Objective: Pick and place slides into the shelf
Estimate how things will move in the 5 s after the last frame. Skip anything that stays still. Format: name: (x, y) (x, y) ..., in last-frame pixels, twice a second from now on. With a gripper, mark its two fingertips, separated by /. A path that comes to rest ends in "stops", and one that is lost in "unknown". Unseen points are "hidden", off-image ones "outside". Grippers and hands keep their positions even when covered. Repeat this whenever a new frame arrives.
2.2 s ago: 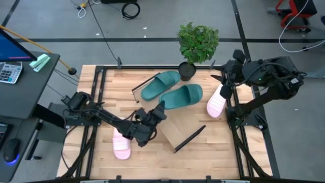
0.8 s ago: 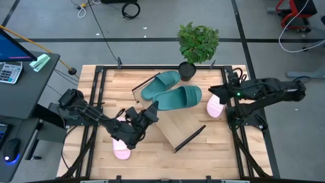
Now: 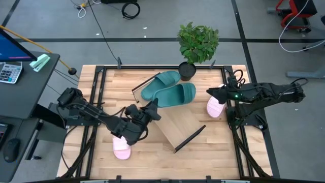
teal slide sandal: (175, 95) (174, 96) (174, 99) (173, 99) (172, 99) (173, 99) (174, 100) (172, 101) (171, 101) (168, 100) (168, 101)
robot's left gripper: (155, 99)/(157, 99) (156, 99)/(158, 99) (158, 102)/(160, 102) (157, 102)/(159, 102) (156, 103)/(160, 103) (156, 105)/(160, 106) (156, 107)/(159, 108) (153, 111)/(156, 112) (150, 113)/(153, 114) (148, 114)/(153, 115) (144, 114)/(153, 115)

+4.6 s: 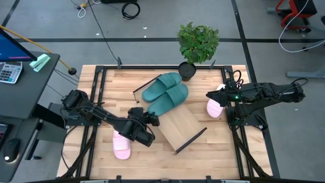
robot's left gripper: (148, 115)/(154, 115) (143, 114)/(151, 114) (144, 110)/(152, 109) (148, 102)/(154, 101) (137, 88)/(143, 88) (143, 85)/(149, 88) (148, 81)/(152, 87) (150, 83)/(153, 91) (150, 84)/(154, 91) stops
robot's right gripper: (206, 95)/(207, 93) (206, 96)/(207, 94) (203, 98)/(205, 96) (196, 100)/(199, 98) (188, 95)/(191, 95) (185, 93)/(188, 93) (181, 92)/(185, 92) (183, 91)/(183, 91) (184, 88)/(185, 88) (187, 89)/(187, 89) (187, 90)/(189, 89)

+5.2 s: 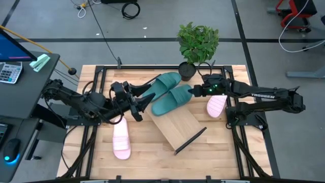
robot's left gripper: (151, 85)/(155, 93) (156, 92)/(160, 98) (163, 104)/(167, 109) (163, 124)/(164, 129) (154, 140)/(154, 144) (159, 143)/(158, 144) (153, 117)/(153, 119) (149, 104)/(148, 105) stops
robot's right gripper: (187, 90)/(191, 90) (200, 93)/(204, 93) (206, 94)/(210, 94) (206, 95)/(210, 94) (207, 97)/(211, 95) (208, 98)/(212, 96) (224, 99)/(230, 97) (225, 96)/(232, 94) (219, 106)/(223, 101) (223, 117)/(222, 111) (220, 119)/(218, 111)

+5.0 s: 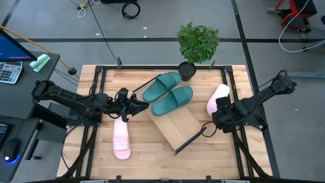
robot's right gripper: (220, 119)/(218, 111) (221, 119)/(220, 109) (220, 117)/(221, 107) (219, 118)/(220, 108) (219, 118)/(219, 108) (224, 112)/(225, 103) (226, 105)/(233, 98) (226, 95)/(234, 91) (225, 90)/(233, 88) (224, 87)/(233, 86) (223, 89)/(231, 89)

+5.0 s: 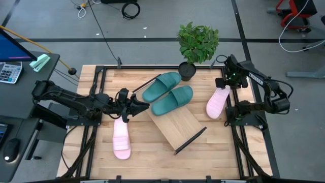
pink slide sandal: (218, 101) (217, 101) (216, 101) (217, 103) (216, 105) (216, 105) (215, 99) (220, 83) (206, 75) stops
robot's right gripper: (223, 89)/(231, 89) (223, 92)/(232, 92) (216, 90)/(224, 91) (212, 90)/(218, 90) (213, 97)/(219, 97) (213, 95)/(214, 95) (218, 90)/(218, 90) (228, 80)/(228, 80) (228, 82)/(228, 82) (221, 87)/(223, 86) (218, 85)/(224, 83)

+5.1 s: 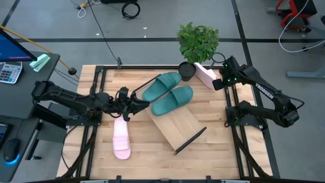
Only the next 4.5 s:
pink slide sandal: (206, 75) (206, 75) (205, 74) (205, 74) (205, 75) (208, 73) (215, 70) (227, 62) (246, 33) (241, 29)
robot's left gripper: (150, 103)/(149, 105) (150, 103)/(149, 105) (150, 103)/(149, 105) (149, 105)/(149, 107) (150, 105)/(149, 107) (149, 105)/(149, 107) (149, 105)/(149, 107) (149, 105)/(149, 107) (149, 101)/(149, 102) (149, 95)/(148, 96)
robot's right gripper: (217, 85)/(224, 82) (215, 84)/(221, 83) (214, 83)/(221, 82) (214, 84)/(221, 83) (211, 84)/(217, 83) (213, 84)/(215, 84) (217, 83)/(219, 83) (225, 78)/(227, 78) (242, 56)/(244, 56) (240, 55)/(241, 54)

